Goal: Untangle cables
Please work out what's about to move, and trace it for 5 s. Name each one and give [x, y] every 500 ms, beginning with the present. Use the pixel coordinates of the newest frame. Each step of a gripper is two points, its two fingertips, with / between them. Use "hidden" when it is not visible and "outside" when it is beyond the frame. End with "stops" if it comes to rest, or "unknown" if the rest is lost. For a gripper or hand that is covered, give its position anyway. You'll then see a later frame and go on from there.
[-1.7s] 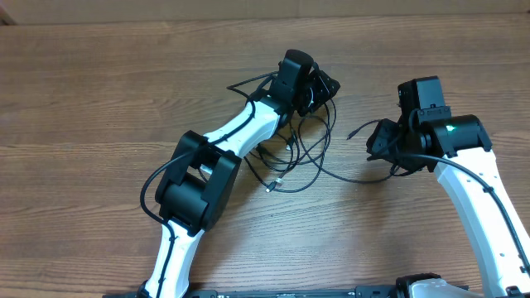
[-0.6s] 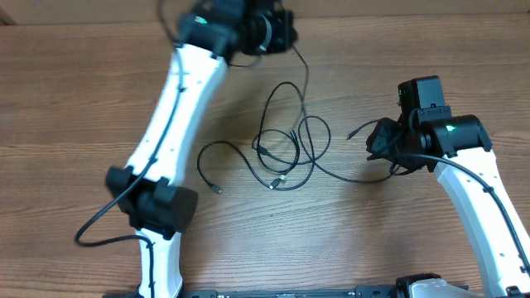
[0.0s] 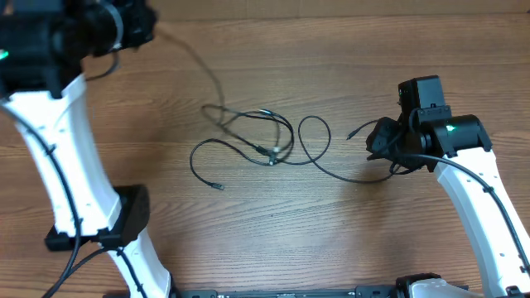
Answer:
black cable with white tag: [222, 99] [202, 129] [185, 151] [187, 161] [195, 171] [196, 171] [196, 172] [197, 173] [196, 172] stops
robot's left gripper: [154, 19]/[154, 19] [122, 38]/[122, 38] [116, 123]/[116, 123] [148, 126]/[148, 126] [171, 157]/[172, 157] [175, 181]/[176, 181] [164, 181]/[174, 180] [164, 184]/[176, 184] [164, 180]/[173, 180] [162, 179]/[172, 179] [162, 171]/[172, 171]

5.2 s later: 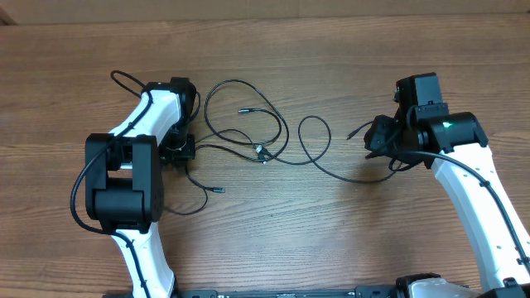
black cable with white tag: [194, 168] [194, 167] [194, 166] [192, 167] [190, 167] [129, 131] [110, 139] [123, 153] [128, 159] stops
black cable with silver plugs: [240, 134] [240, 134] [240, 134] [240, 134] [237, 134] [189, 127] [152, 137] stops
robot's left gripper: [165, 167]/[174, 167] [165, 155]/[175, 156] [164, 152]/[180, 154] [166, 160]/[170, 161] [164, 162]/[164, 162] [94, 102]/[94, 102] [73, 73]/[74, 73] [29, 93]/[34, 90] [60, 122]/[86, 107] [95, 164]/[114, 148] [113, 185]/[127, 161]

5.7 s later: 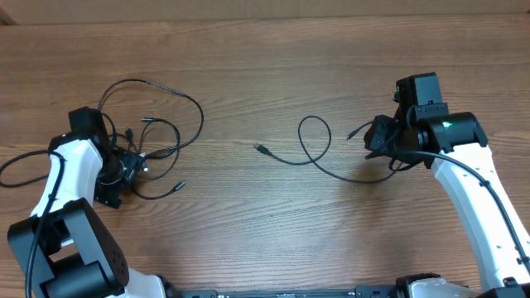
black cable with white tag: [128, 159] [130, 158] [137, 154] [147, 149] [152, 146] stops
robot's left gripper: [120, 202]/[135, 174] [119, 197]/[132, 167] [112, 198]/[126, 167] [119, 182]/[131, 156] [114, 163]/[127, 138] [128, 171]/[145, 148] [119, 179]/[139, 159] [119, 179]/[143, 158] [120, 182]/[145, 166] [104, 189]/[128, 172] [124, 162]/[148, 147]

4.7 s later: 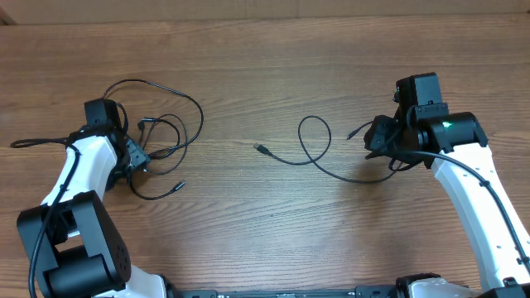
black cable with white tag: [152, 146] [152, 146] [152, 146] [150, 147] [149, 147] [149, 147] [145, 151] [140, 157] [129, 162] [111, 166] [103, 170]
robot's left gripper: [113, 180]/[136, 163] [122, 164]/[147, 149] [120, 164]/[147, 153] [122, 166]/[136, 160] [120, 167]/[137, 160] [118, 168]/[137, 160] [116, 176]/[133, 170] [120, 187]/[133, 181] [127, 187]/[127, 186] [65, 136]/[65, 136] outside

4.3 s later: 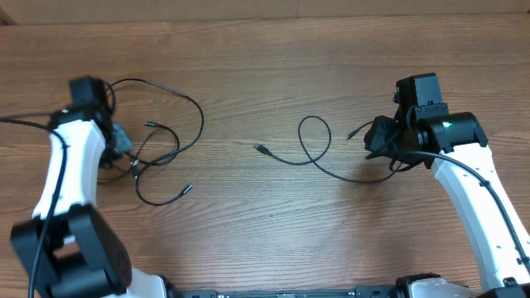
black cable with white tag: [114, 164] [106, 169] [97, 174] [95, 175] [95, 175] [95, 175] [88, 163] [74, 141] [61, 132] [53, 146] [59, 172]
robot's left gripper: [106, 157]/[106, 157] outside [14, 187]/[34, 157] [78, 144]/[105, 123] [80, 153]/[106, 134] [71, 162]/[97, 143] [80, 153]/[81, 153] outside outside outside outside

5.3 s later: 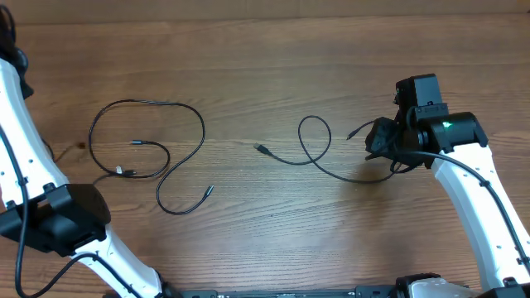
black cable with white tag: [70, 166] [57, 190] [48, 191] hidden [7, 170] [44, 161] [55, 169] [43, 182] [41, 185] [36, 193] [36, 194]
robot's left gripper: outside outside outside outside outside [6, 139]/[6, 139] [6, 156]/[6, 156] outside outside outside outside

